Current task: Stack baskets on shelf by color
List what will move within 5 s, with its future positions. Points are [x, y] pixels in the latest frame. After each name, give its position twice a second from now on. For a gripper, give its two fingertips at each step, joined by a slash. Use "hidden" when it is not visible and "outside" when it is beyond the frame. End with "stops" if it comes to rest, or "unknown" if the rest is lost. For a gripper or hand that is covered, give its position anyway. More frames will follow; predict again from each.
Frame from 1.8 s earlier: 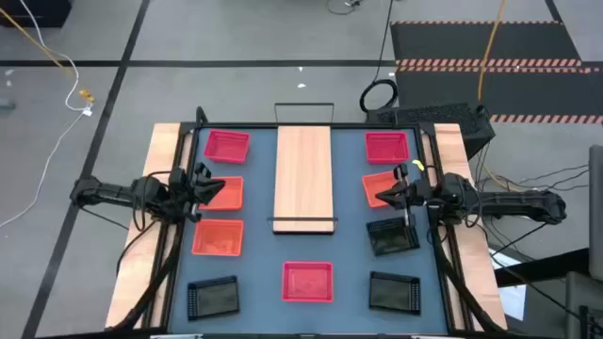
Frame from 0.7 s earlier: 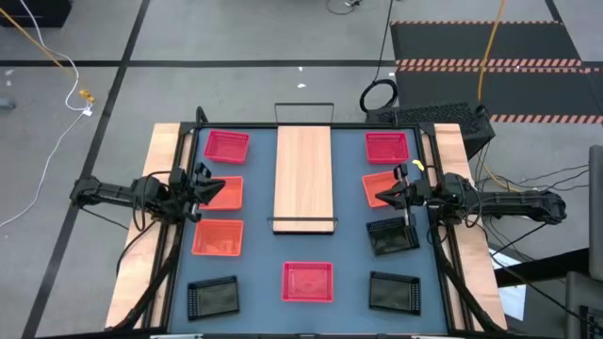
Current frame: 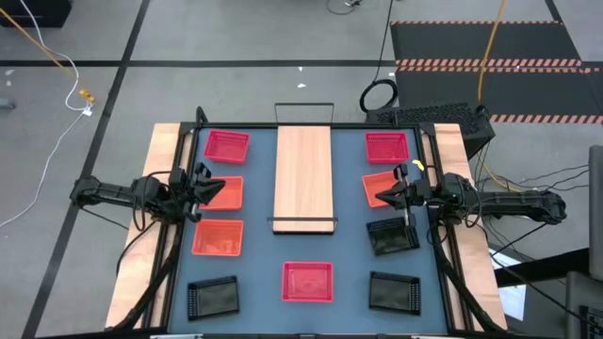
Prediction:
robot's left gripper: [225, 183]/[224, 185] [225, 183]/[224, 185] [225, 183]/[224, 185] [225, 183]/[224, 185] [225, 183]/[224, 185] [225, 183]/[224, 185] [224, 182]/[224, 184] [217, 168]/[218, 170] [225, 159]/[226, 160] [237, 165]/[238, 167] [250, 186]/[251, 188]
robot's right gripper: [374, 198]/[374, 198] [374, 198]/[374, 198] [374, 198]/[374, 198] [374, 198]/[374, 198] [374, 198]/[374, 198] [376, 196]/[376, 196] [379, 164]/[379, 164] [373, 176]/[373, 176] [372, 184]/[372, 183] [366, 170]/[369, 163] [358, 175]/[361, 167]

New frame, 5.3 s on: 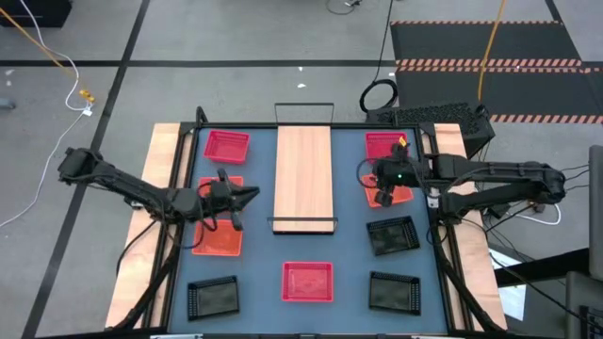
orange plastic basket: [387, 187] [387, 188] [387, 188] [387, 186] [382, 187] [383, 187] [383, 188] [383, 188] [370, 173] [348, 148] [310, 133]
robot's left gripper: [260, 189]/[261, 191] [267, 178]/[268, 181] [259, 154]/[261, 155] stops
robot's right gripper: [372, 179]/[375, 170] [402, 199]/[403, 191] [407, 178]/[413, 172] [410, 187]/[417, 183] [403, 182]/[409, 178] [401, 185]/[407, 180] [401, 185]/[407, 181] [400, 188]/[407, 184] [396, 188]/[397, 188] [361, 141]/[361, 141] [327, 134]/[327, 134]

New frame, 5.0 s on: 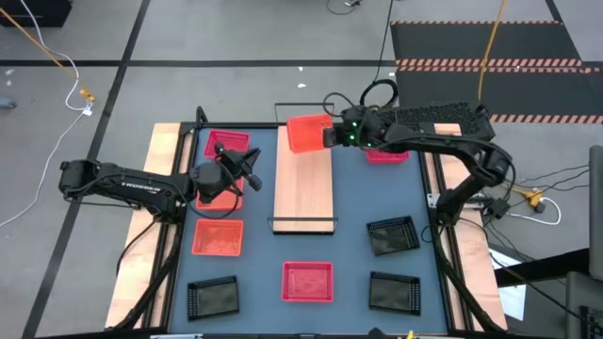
robot's right gripper: [327, 134]/[327, 134] [327, 137]/[327, 137] [325, 136]/[327, 136] [323, 131]/[329, 131] [323, 139]/[325, 131] [319, 154]/[318, 146] [319, 147]/[319, 140] [320, 147]/[320, 143] [317, 145]/[318, 141] [314, 146]/[314, 145] [315, 142]/[315, 140]

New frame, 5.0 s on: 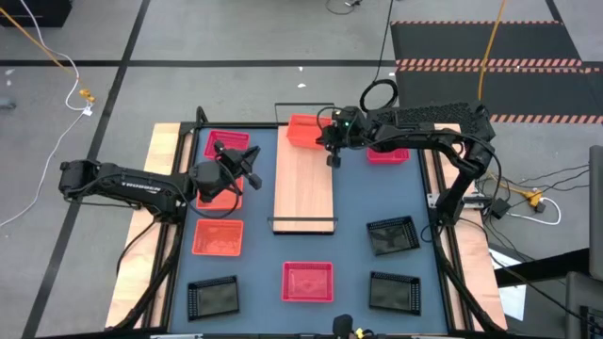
robot's right gripper: [315, 142]/[315, 140] [337, 142]/[339, 134] [396, 135]/[403, 131] [400, 145]/[407, 142] [400, 144]/[405, 142] [401, 143]/[405, 141] [375, 136]/[379, 135] [363, 145]/[369, 143] [384, 133]/[391, 131] [401, 147]/[407, 145] [398, 150]/[403, 149]

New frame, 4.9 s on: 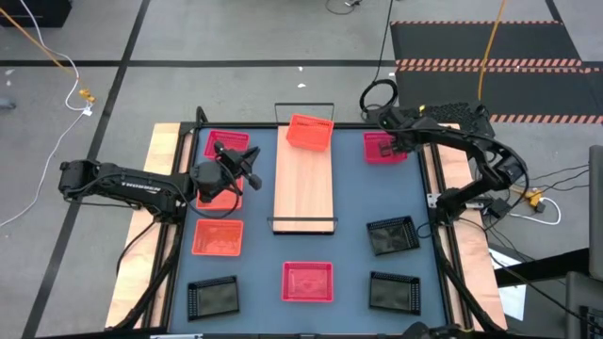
pink plastic basket: [384, 147] [379, 152] [364, 161] [326, 168] [307, 170] stops
robot's left gripper: [258, 148]/[260, 149] [258, 148]/[260, 150] [258, 148]/[260, 150] [258, 147]/[260, 149] [259, 149]/[260, 150] [259, 149]/[260, 150] [277, 186]/[277, 188] [282, 192]/[282, 193] [281, 189]/[281, 189] [283, 198]/[283, 198] [289, 194]/[289, 194]
robot's right gripper: [400, 148]/[406, 146] [397, 149]/[397, 149] [381, 157]/[382, 157] [334, 165]/[334, 165] [324, 168]/[325, 168] [324, 165]/[328, 165] [325, 173]/[328, 167] [328, 184]/[329, 182] [328, 193]/[328, 193] [328, 191]/[328, 191] [327, 196]/[327, 196]

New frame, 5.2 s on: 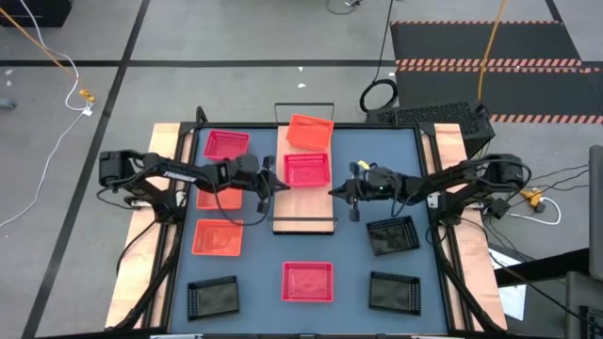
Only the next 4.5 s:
robot's right gripper: [328, 192]/[328, 192] [328, 177]/[328, 177] [334, 147]/[334, 147] [334, 132]/[334, 132] [326, 126]/[326, 126] [340, 137]/[340, 137] [330, 167]/[330, 167] [327, 160]/[327, 160] [328, 156]/[328, 156] [329, 155]/[329, 155]

